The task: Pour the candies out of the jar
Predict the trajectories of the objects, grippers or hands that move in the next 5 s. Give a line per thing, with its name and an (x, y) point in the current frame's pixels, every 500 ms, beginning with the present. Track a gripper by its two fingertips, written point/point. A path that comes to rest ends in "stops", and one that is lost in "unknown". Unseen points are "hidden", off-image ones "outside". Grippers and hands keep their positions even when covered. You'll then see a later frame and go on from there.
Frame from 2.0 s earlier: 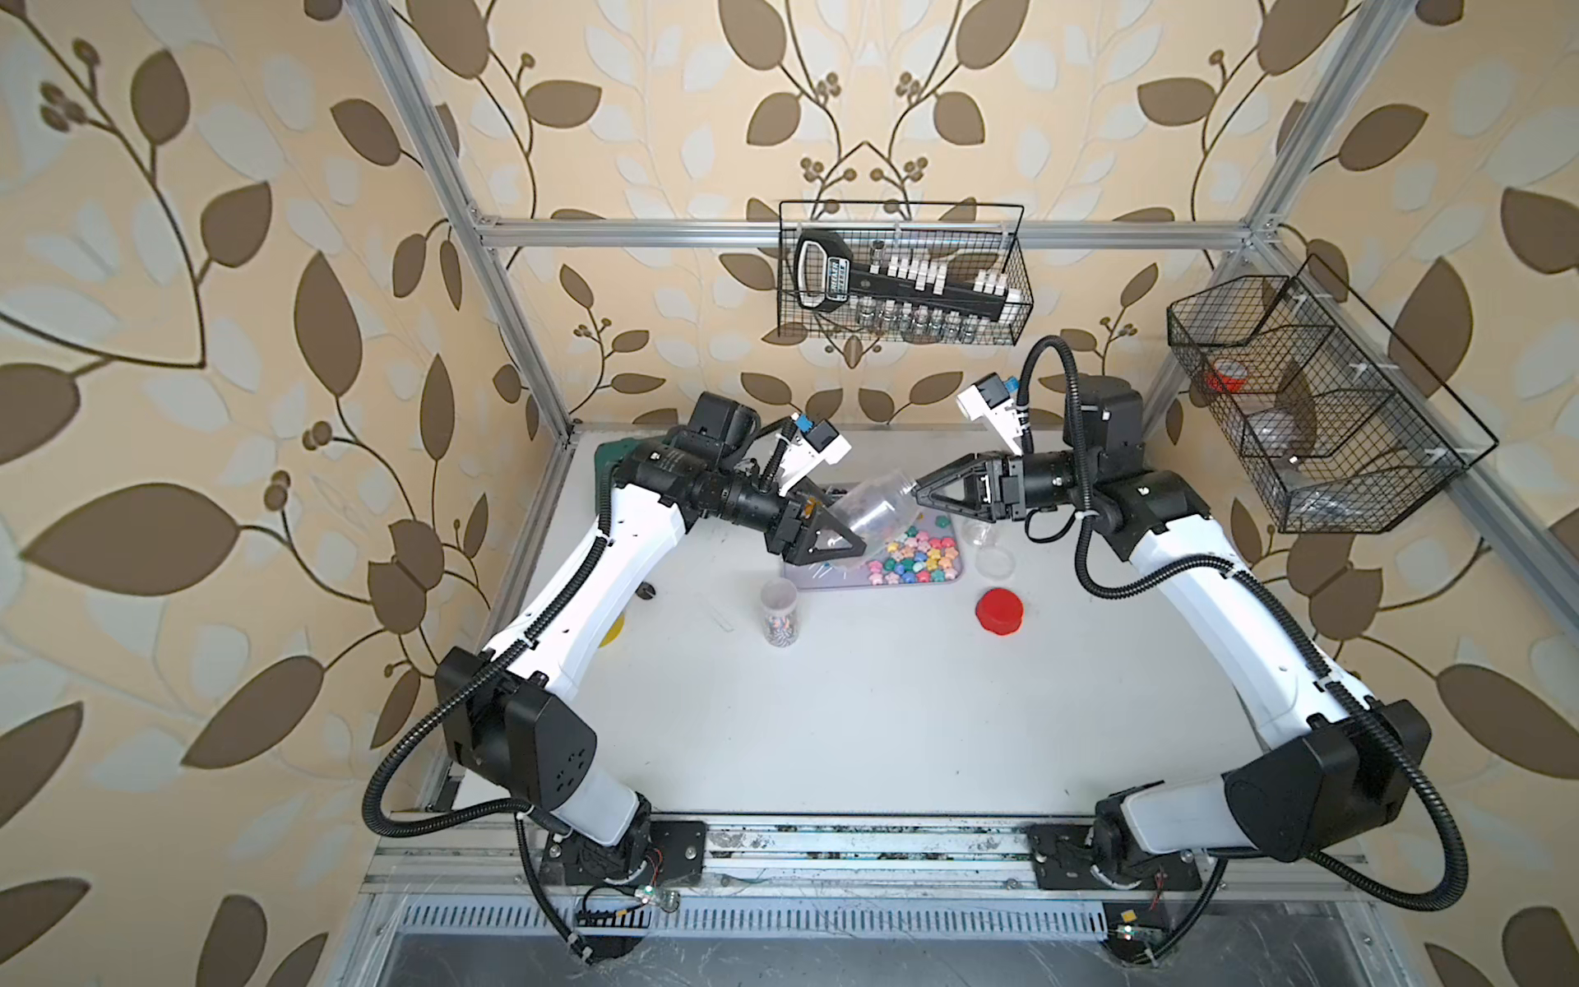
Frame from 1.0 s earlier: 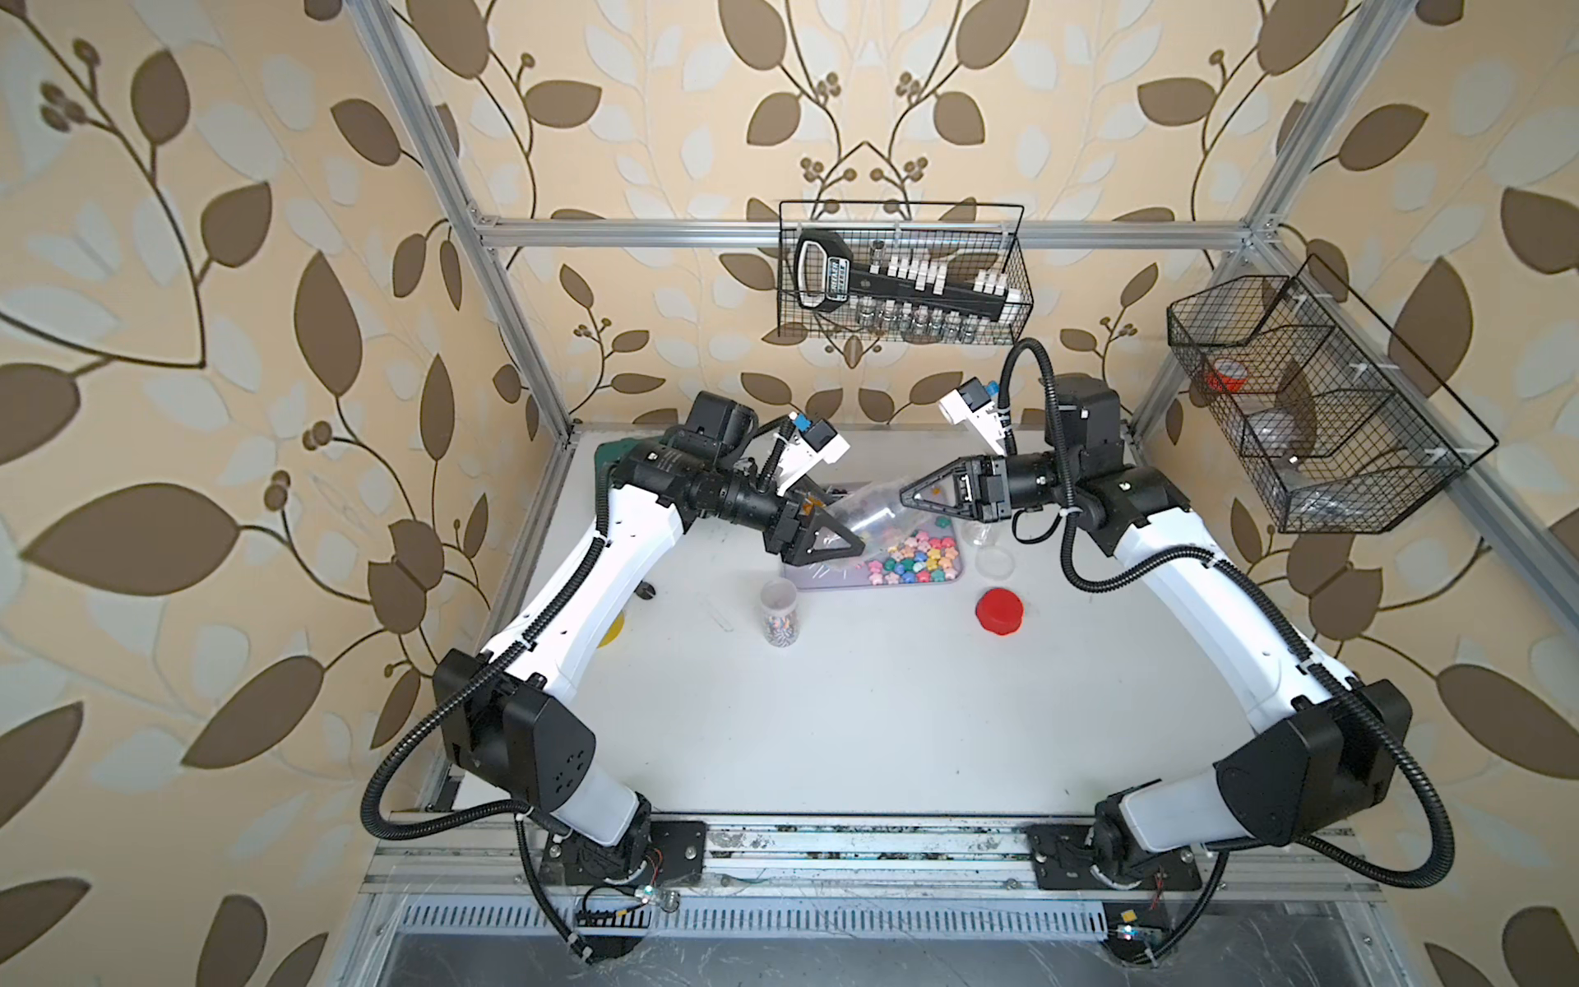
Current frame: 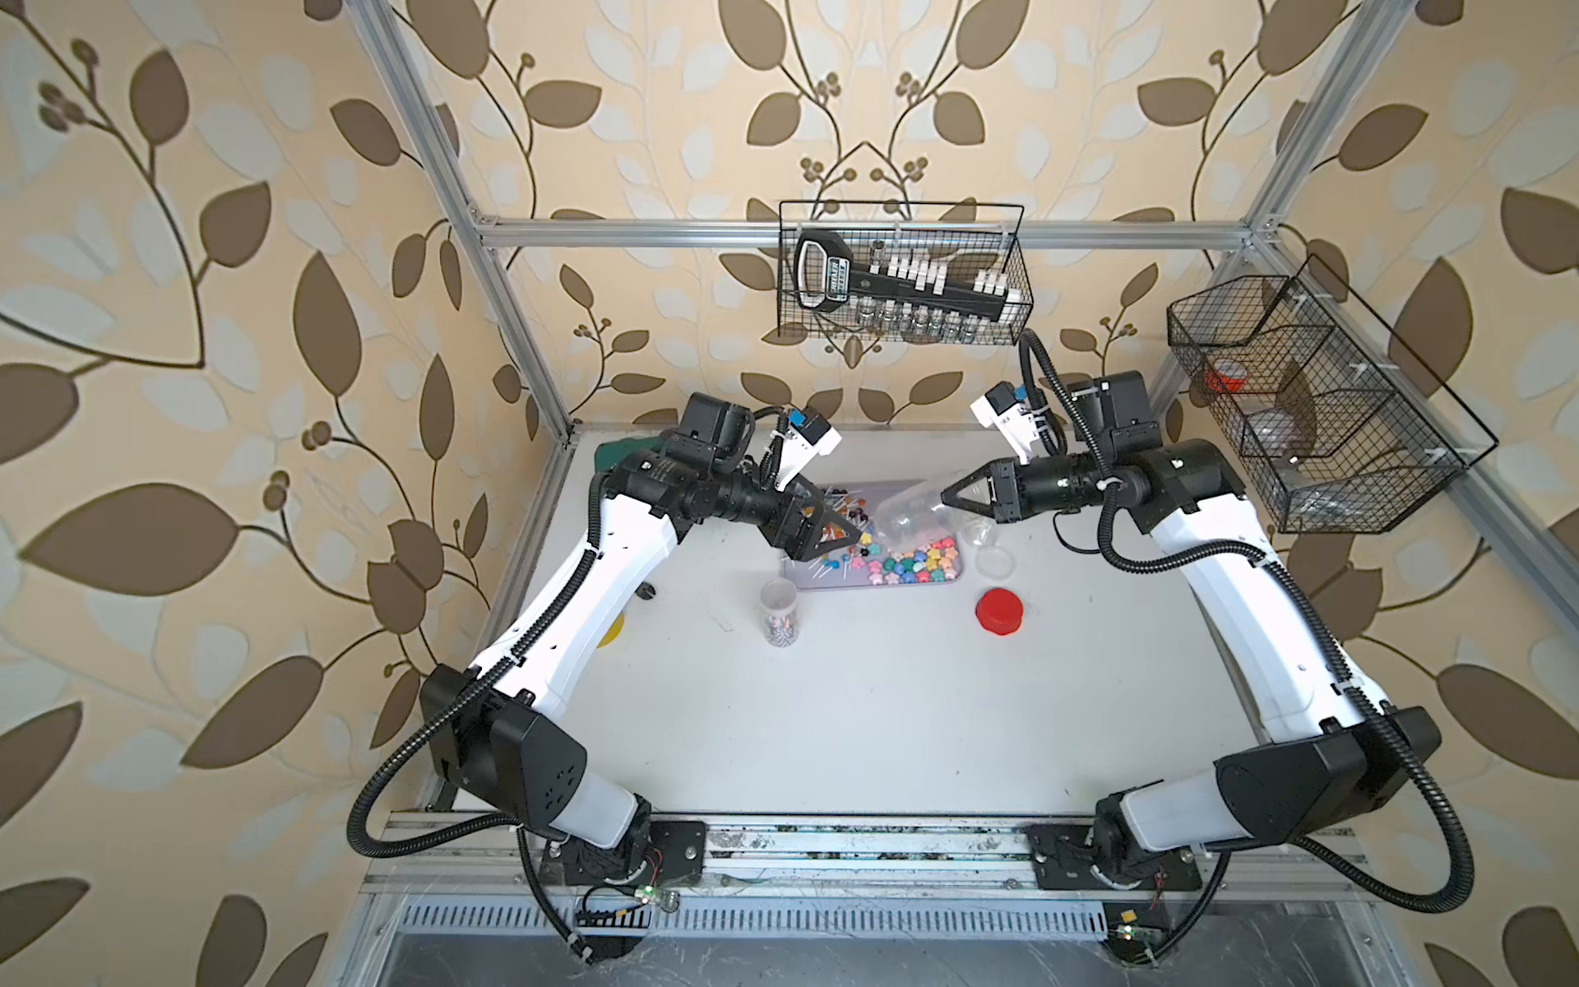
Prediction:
large clear plastic jar: (913, 516) (989, 533) (1034, 531) (1037, 520) stops
robot's left gripper: (823, 500)/(857, 536) (781, 486)/(837, 497) (724, 500)/(789, 506) (699, 516)/(768, 521) (695, 522)/(764, 528) (695, 528)/(764, 533) (696, 529)/(765, 534) (694, 532)/(763, 536) (689, 527)/(758, 524) (638, 527)/(699, 500) (648, 536)/(705, 508)
robot's right gripper: (943, 497)/(945, 496) (994, 513)/(996, 513) (1029, 506)/(1032, 506) (1037, 492)/(1040, 492) (1033, 491)/(1035, 491) (1028, 493)/(1030, 493) (1023, 492)/(1034, 493) (1034, 468)/(1054, 471) (1005, 470)/(1064, 470) (850, 557)/(898, 528) (760, 603)/(803, 572)

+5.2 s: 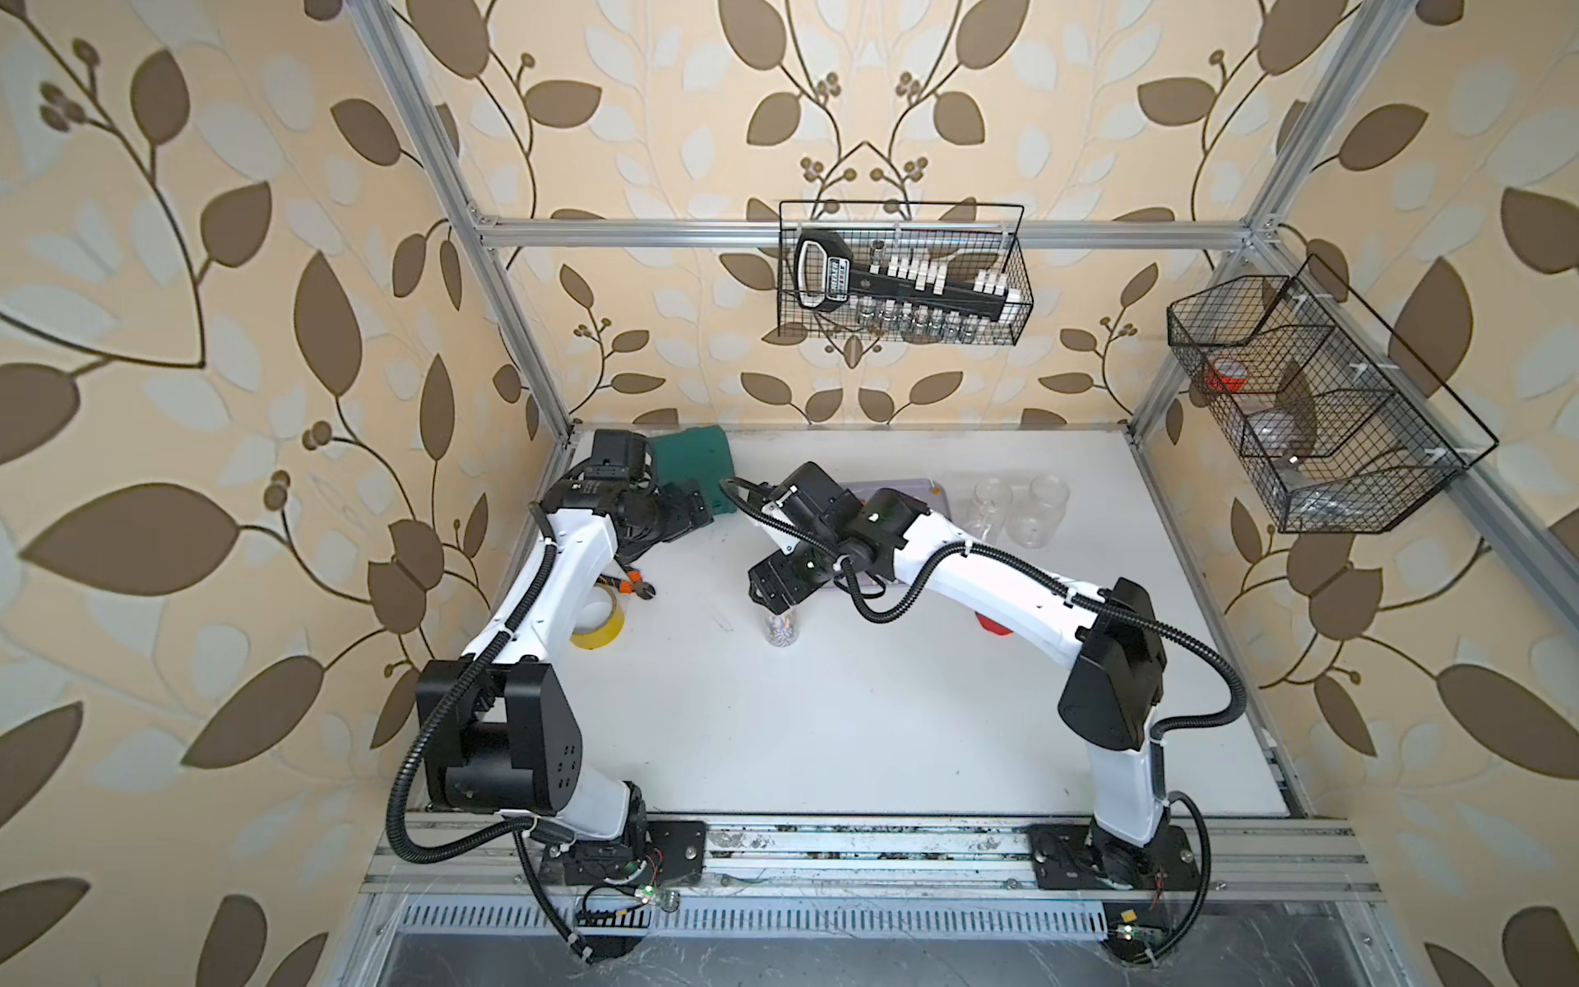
small clear candy jar: (780, 612) (780, 612) (780, 612) (785, 609) (794, 604) (811, 591) (848, 552) (855, 531) (845, 528) stops
robot's left gripper: (653, 539)/(708, 511) (645, 543)/(697, 510) (648, 547)/(699, 512) (645, 543)/(698, 508) (646, 544)/(698, 508) (660, 533)/(710, 501) (695, 523)/(736, 498) (760, 519)/(793, 515) (792, 527)/(812, 543) (811, 536)/(825, 556) (818, 540)/(827, 559)
robot's right gripper: (754, 595)/(798, 565) (760, 616)/(800, 587) (759, 614)/(795, 587) (764, 614)/(793, 592) (766, 611)/(791, 592) (804, 581)/(830, 566) (860, 532)/(885, 523) (884, 505)/(904, 501) (871, 503)/(882, 503) (861, 512)/(869, 513) (856, 507)/(863, 508)

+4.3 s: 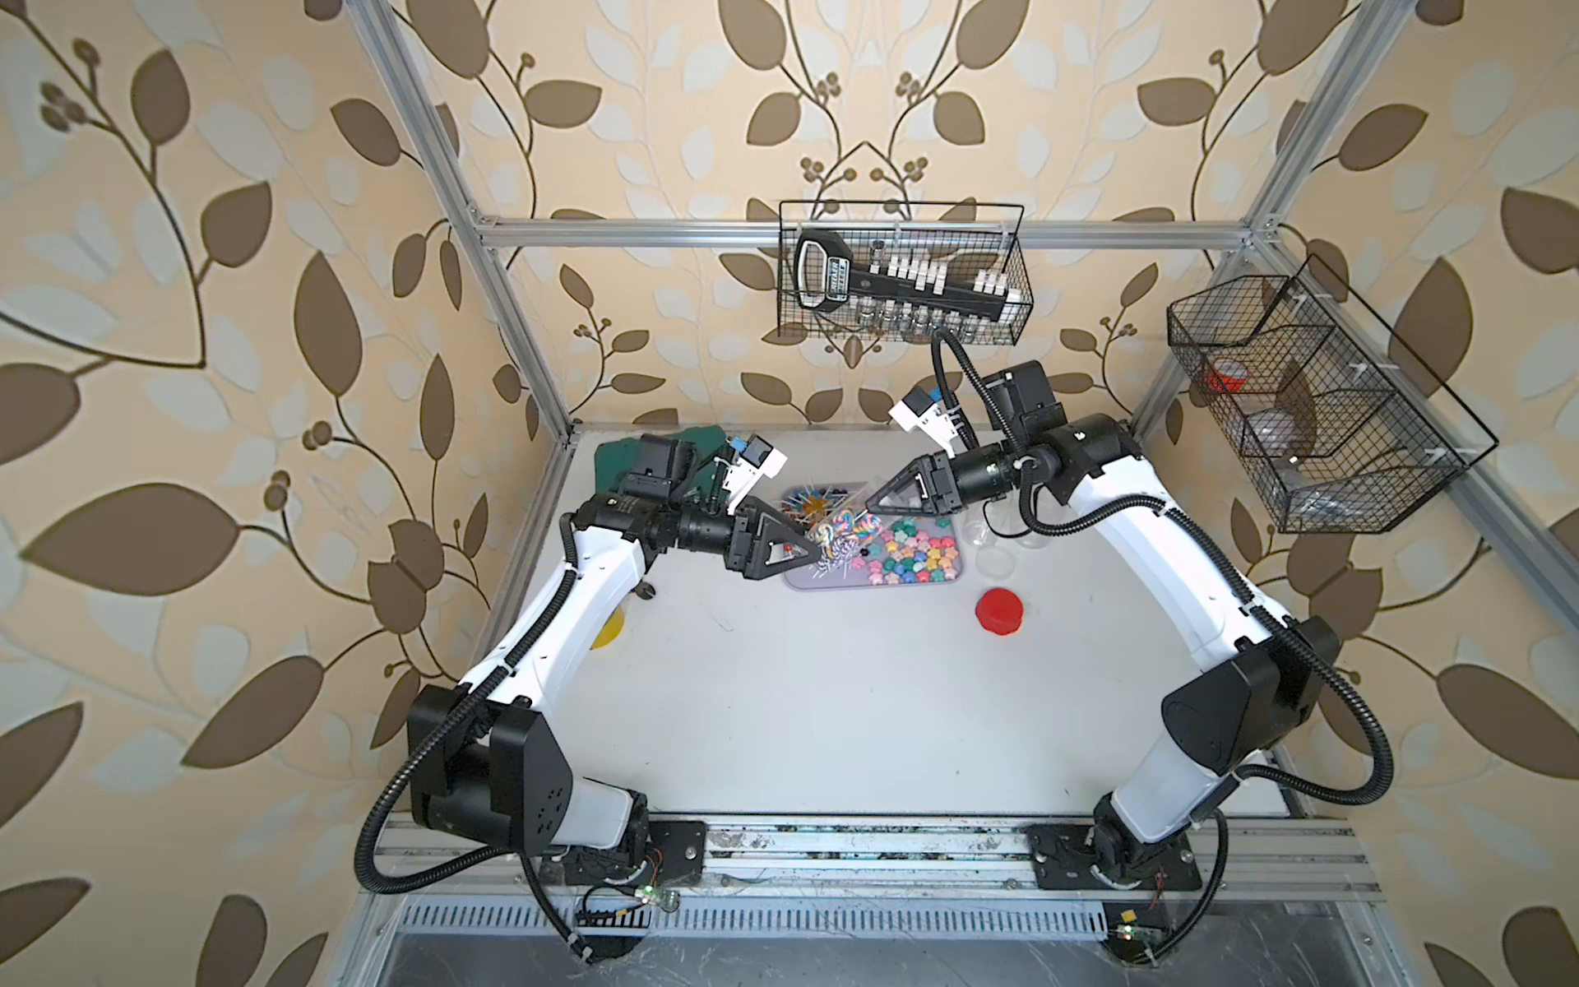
robot's left gripper: (804, 533)/(819, 553) (817, 539)/(827, 559) (820, 540)/(826, 558) (821, 534)/(825, 553) (821, 534)/(825, 552) (821, 535)/(824, 550) (821, 536)/(824, 551) (817, 546)/(821, 561) (815, 552)/(826, 578) stops
robot's right gripper: (869, 506)/(877, 507) (857, 509)/(864, 509) (854, 505)/(861, 506) (847, 504)/(853, 505) (844, 503)/(850, 504) (844, 502)/(849, 503) (845, 501)/(850, 503) (861, 481)/(869, 486) (888, 477)/(897, 487) (880, 511)/(885, 515) (871, 525)/(875, 526)

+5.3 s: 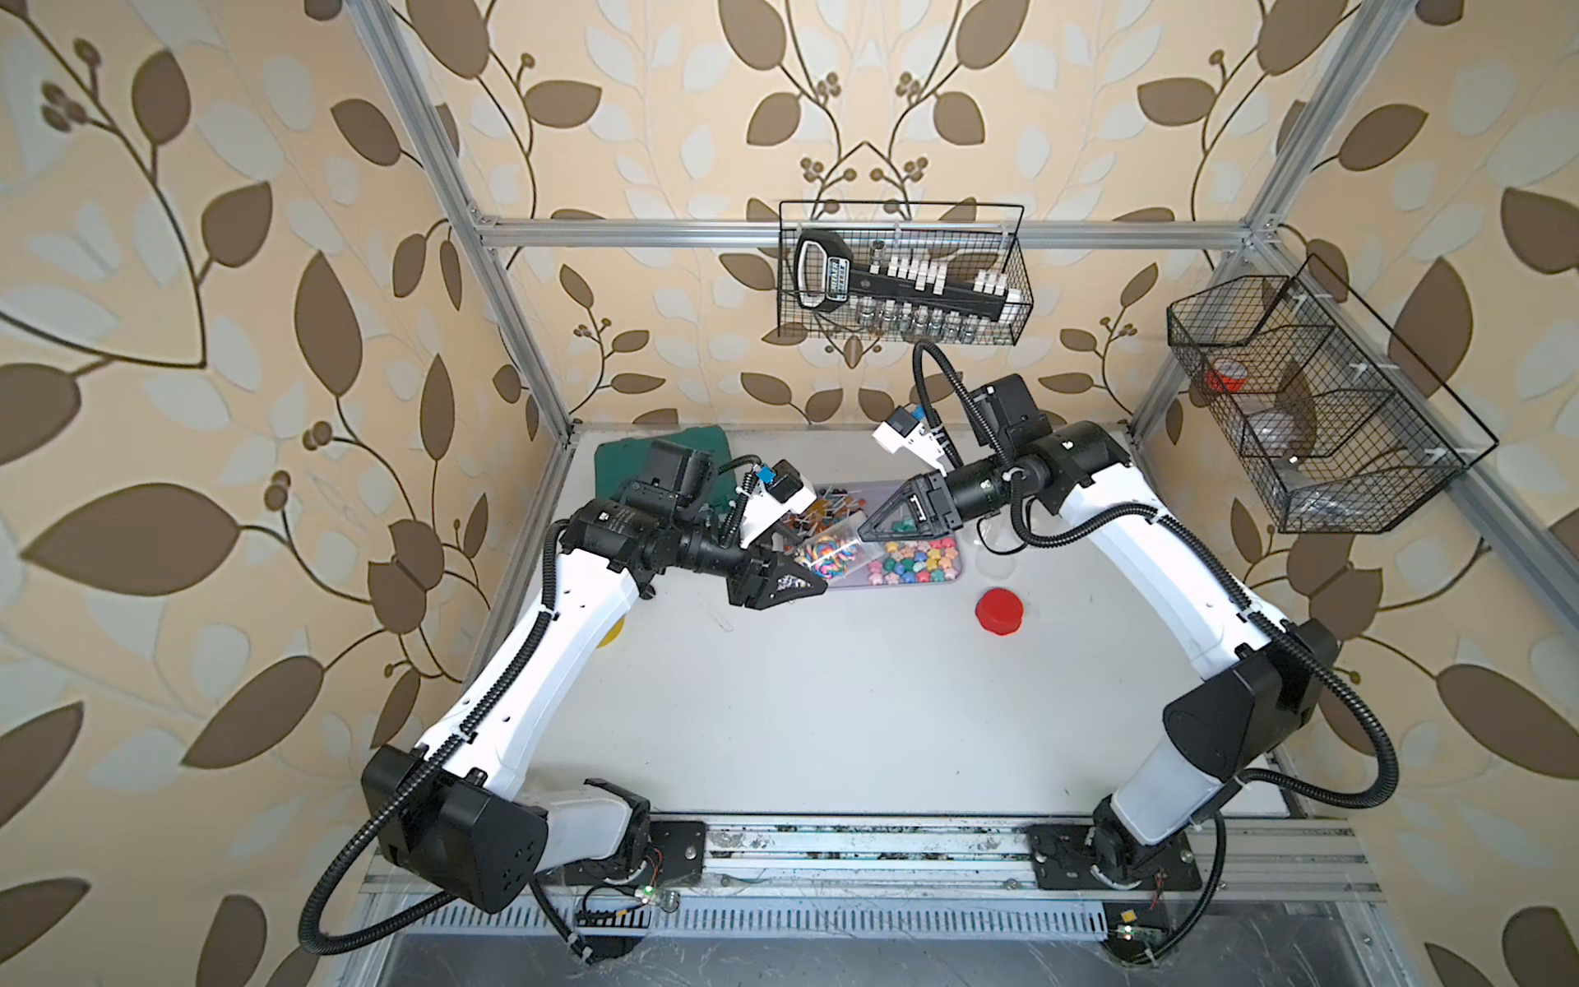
robot's left gripper: (814, 557)/(824, 587) (815, 556)/(824, 586) (815, 554)/(825, 585) (815, 554)/(825, 584) (815, 549)/(825, 579) (819, 547)/(830, 575) (831, 548)/(838, 571) (839, 549)/(841, 570) (844, 548)/(843, 567) (845, 543)/(843, 565) (823, 539)/(834, 565)
robot's right gripper: (861, 533)/(865, 534) (859, 535)/(863, 536) (858, 529)/(865, 528) (859, 527)/(866, 526) (860, 529)/(866, 528) (861, 525)/(867, 523) (869, 524)/(873, 516) (880, 531)/(877, 510) (888, 533)/(882, 507) (887, 538)/(878, 504) (926, 477)/(921, 465)

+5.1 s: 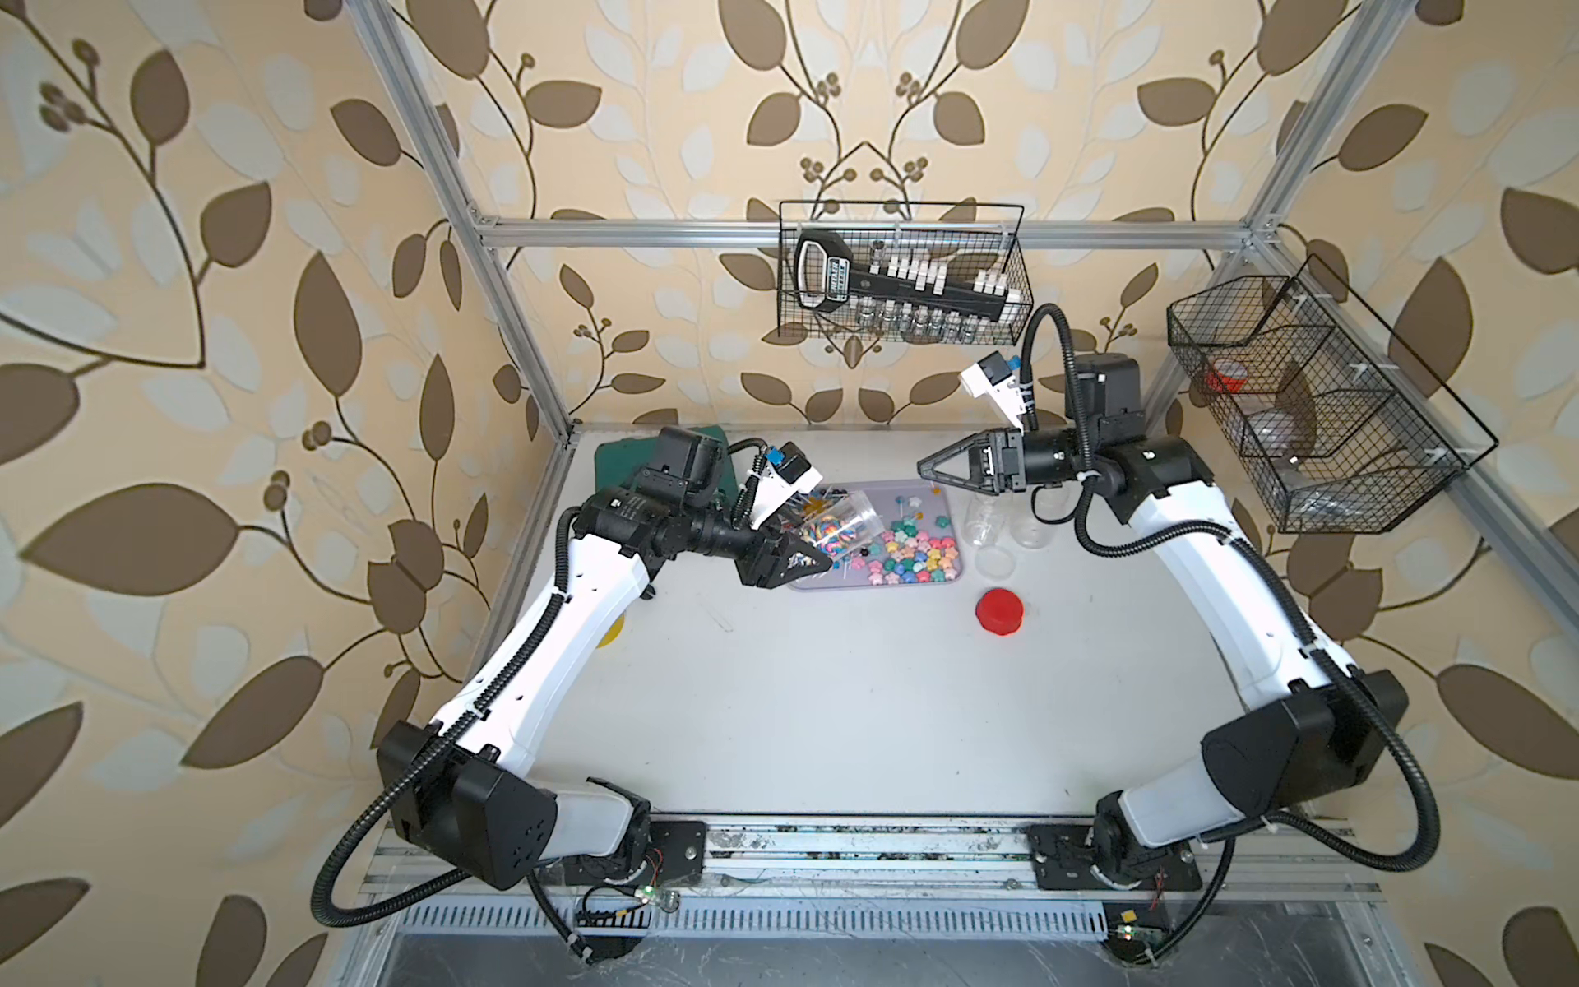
robot's right gripper: (921, 469)/(918, 469) (868, 501)/(871, 513) (853, 509)/(857, 521) (853, 510)/(856, 517) (857, 511)/(858, 513) (869, 525)/(864, 517) (880, 531)/(872, 515) (880, 523)/(872, 502) (892, 494)/(893, 484) (896, 478)/(903, 495) (865, 495)/(873, 512)

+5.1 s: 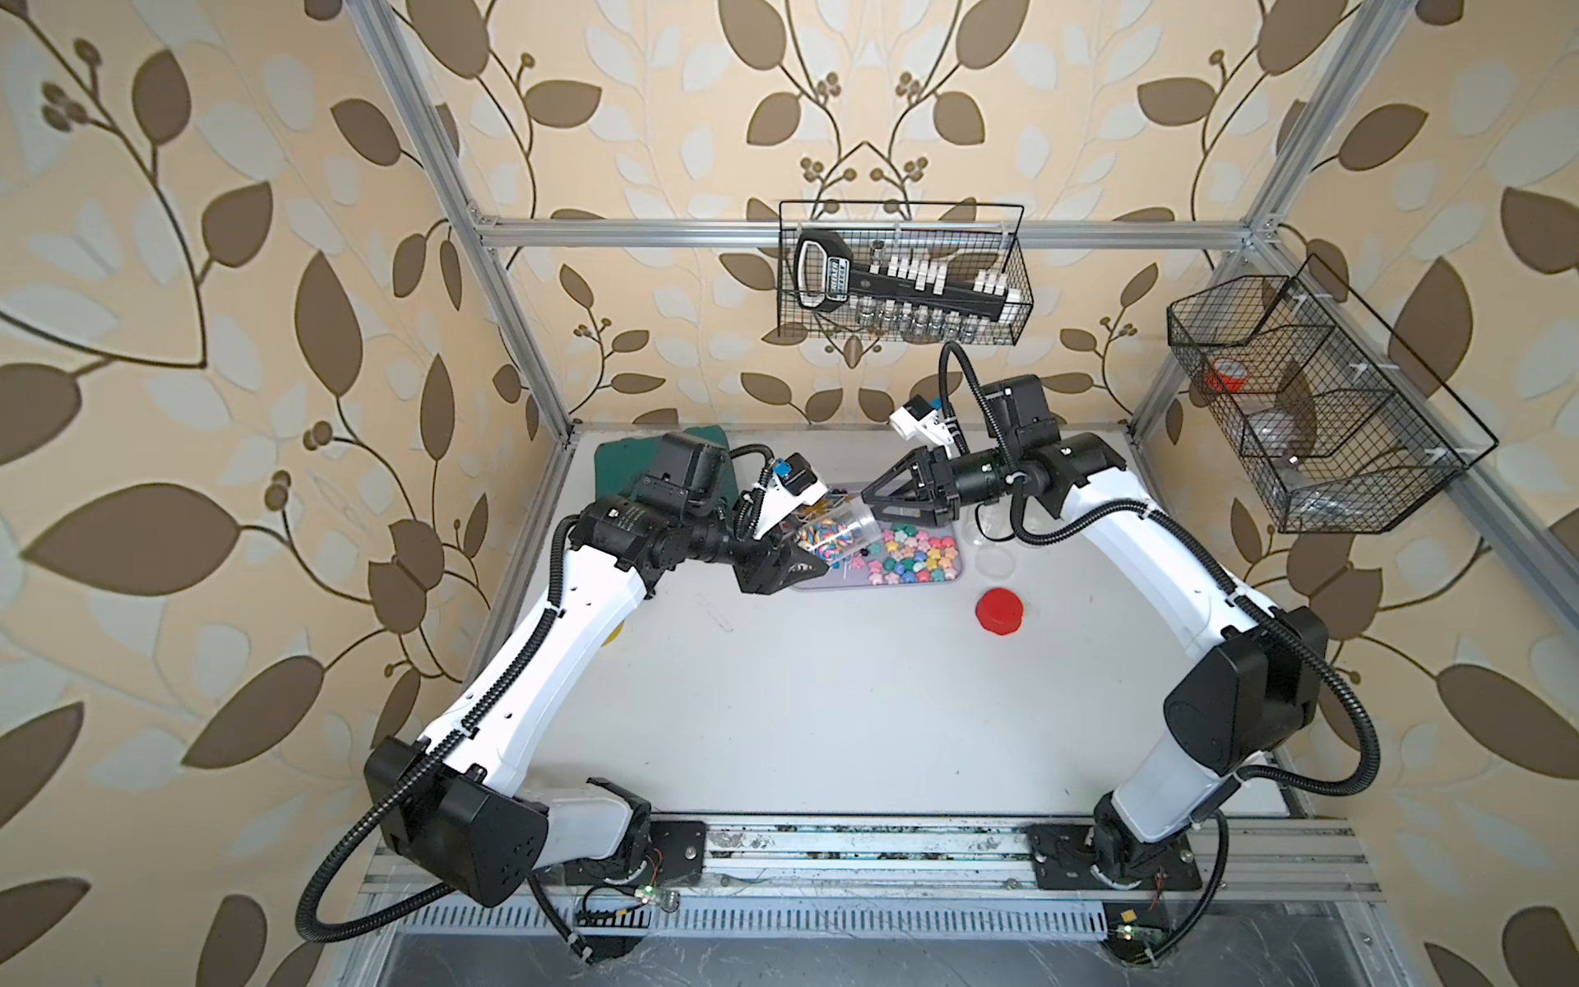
robot's right gripper: (864, 496)/(872, 513) (862, 507)/(870, 523) (861, 509)/(867, 522) (861, 510)/(866, 520) (865, 508)/(868, 511) (871, 525)/(868, 518) (874, 527)/(869, 513) (886, 517)/(881, 498) (899, 463)/(903, 468) (866, 500)/(877, 519) (854, 505)/(865, 523)

